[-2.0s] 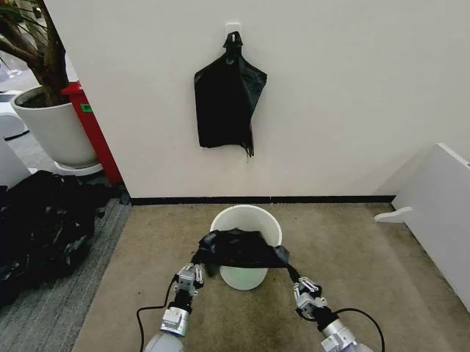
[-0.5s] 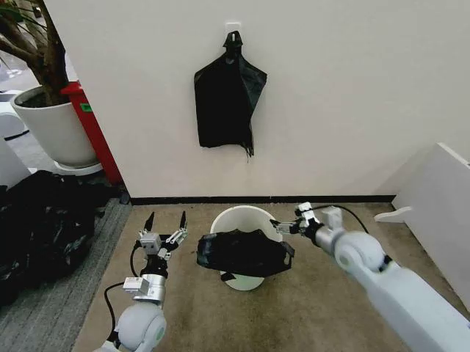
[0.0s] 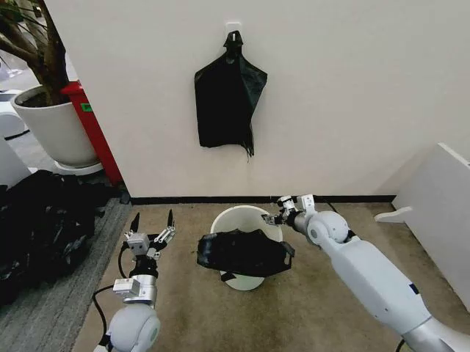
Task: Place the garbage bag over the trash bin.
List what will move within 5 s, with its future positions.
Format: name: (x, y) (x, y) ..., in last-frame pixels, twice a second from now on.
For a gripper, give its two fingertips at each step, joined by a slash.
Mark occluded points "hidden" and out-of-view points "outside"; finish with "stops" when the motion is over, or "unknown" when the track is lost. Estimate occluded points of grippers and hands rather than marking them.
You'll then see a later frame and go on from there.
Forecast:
black garbage bag: (244, 253) (241, 246) (244, 243) (250, 241) (251, 240) (251, 241) (252, 240) (253, 240) (253, 239) (256, 237) (252, 235)
white trash bin: (246, 246) (247, 242) (256, 244) (269, 248) (269, 249) (269, 249) (269, 249) (269, 249) (269, 249) (269, 249) (263, 247)
robot's left gripper: (139, 215)/(169, 212) (139, 215)/(168, 211) (139, 217)/(169, 213) (143, 218)/(173, 214) (142, 217)/(172, 213) (150, 219)/(179, 216) (158, 220)/(186, 218) (187, 208)/(211, 208) (227, 221)/(250, 225) (235, 228)/(256, 233) (235, 236)/(244, 238)
robot's right gripper: (278, 211)/(263, 215) (271, 216)/(267, 217) (289, 229)/(288, 229) (301, 249)/(300, 248) (308, 240)/(298, 232) (276, 229)/(252, 225) (264, 224)/(253, 223) (266, 222)/(266, 222) stops

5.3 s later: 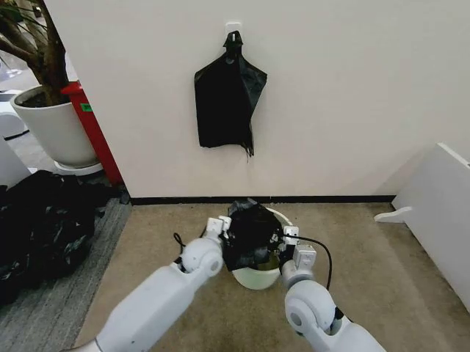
black garbage bag: (250, 233) (235, 224) (222, 215) (233, 222) (237, 224) (241, 221) (241, 217) (238, 202) (230, 198) (226, 197) (232, 195)
white trash bin: (258, 246) (235, 231) (226, 217) (238, 226) (241, 229) (239, 230) (235, 221) (235, 204) (227, 201) (224, 201) (231, 199)
robot's left gripper: (228, 232)/(230, 233) (206, 211)/(207, 211) (199, 195)/(199, 196) (215, 201)/(215, 202) (217, 203)/(217, 203) (216, 202)/(216, 203) (210, 193)/(211, 193) (205, 178)/(206, 179) (198, 181)/(199, 181) (190, 183)/(191, 183) (197, 184)/(197, 184)
robot's right gripper: (274, 225)/(274, 225) (272, 232)/(272, 232) (264, 211)/(248, 218) (256, 203)/(240, 213) (256, 206)/(254, 207) (267, 193)/(267, 193) (284, 203)/(284, 203) (272, 217)/(271, 218) (286, 202)/(271, 209) (265, 210)/(240, 229) (248, 216)/(236, 228)

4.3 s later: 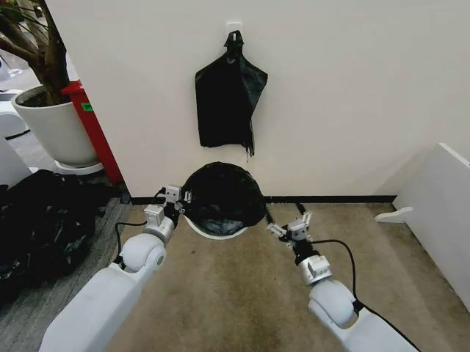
black garbage bag: (224, 198) (230, 196) (234, 197) (234, 198) (236, 195) (239, 197) (243, 201) (246, 205) (245, 204) (244, 203) (255, 207)
white trash bin: (222, 202) (228, 200) (233, 200) (233, 200) (234, 199) (238, 201) (242, 203) (247, 205) (246, 205) (245, 204) (256, 209)
robot's left gripper: (190, 183)/(190, 183) (195, 183)/(196, 183) (198, 186)/(199, 186) (199, 183)/(200, 183) (199, 184)/(200, 184) (198, 181)/(199, 181) (201, 177)/(201, 177) (214, 183)/(214, 183) (209, 182)/(210, 182) (206, 187)/(206, 187) (224, 190)/(225, 190)
robot's right gripper: (290, 200)/(266, 210) (249, 218)/(233, 235) (244, 216)/(239, 221) (237, 237)/(237, 237) (252, 227)/(252, 227) (259, 229)/(258, 229) (242, 243)/(242, 243) (234, 248)/(234, 248) (261, 235)/(255, 241) (250, 218)/(240, 230) (246, 195)/(246, 195)

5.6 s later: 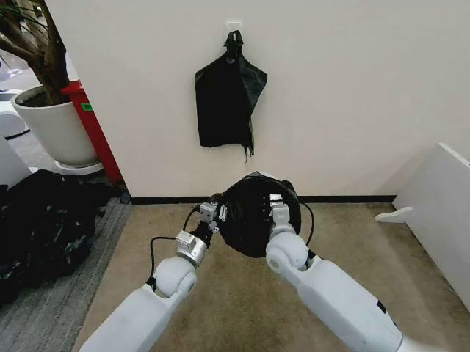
black garbage bag: (259, 213) (263, 218) (266, 218) (268, 218) (269, 218) (268, 217) (268, 218) (270, 221) (270, 221) (265, 214) (260, 210)
white trash bin: (260, 214) (264, 218) (267, 218) (269, 218) (270, 218) (269, 217) (269, 218) (271, 221) (270, 220) (266, 214) (261, 211)
robot's left gripper: (227, 193)/(228, 193) (232, 196)/(233, 196) (234, 196)/(234, 196) (235, 196)/(236, 196) (237, 195)/(237, 195) (236, 194)/(236, 194) (238, 197)/(238, 197) (238, 198)/(238, 198) (239, 197)/(239, 198) (232, 189)/(233, 189) (226, 187)/(226, 187)
robot's right gripper: (273, 199)/(272, 199) (280, 202)/(280, 202) (263, 214)/(263, 214) (275, 211)/(275, 211) (263, 224)/(263, 224) (272, 214)/(272, 214) (266, 199)/(266, 199) (277, 196)/(277, 196) (266, 199)/(266, 199) (271, 200)/(271, 200) (254, 215)/(254, 215)

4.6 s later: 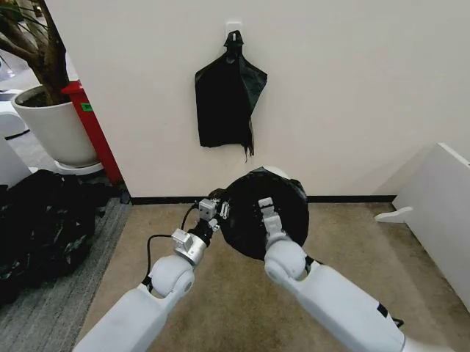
black garbage bag: (264, 213) (260, 210) (256, 207) (233, 201) (209, 203) (210, 200) (209, 198) (213, 208) (219, 225) (222, 232) (225, 229)
white trash bin: (264, 213) (260, 210) (256, 208) (234, 202) (211, 207) (212, 203) (213, 199) (215, 208) (219, 227) (221, 236) (225, 235)
robot's left gripper: (231, 189)/(231, 189) (227, 187)/(227, 187) (222, 186)/(222, 186) (199, 199)/(199, 199) (182, 212)/(182, 212) (182, 208)/(182, 208) (184, 203)/(184, 203) (182, 207)/(183, 207) (192, 232)/(193, 232) (187, 239)/(198, 234) (172, 225)/(194, 216)
robot's right gripper: (264, 199)/(264, 199) (261, 218)/(261, 218) (250, 200)/(246, 202) (231, 192)/(211, 206) (254, 200)/(225, 215) (265, 214)/(240, 224) (267, 218)/(245, 231) (277, 209)/(255, 224) (299, 193)/(271, 201) (290, 197)/(263, 206) (287, 199)/(260, 207)

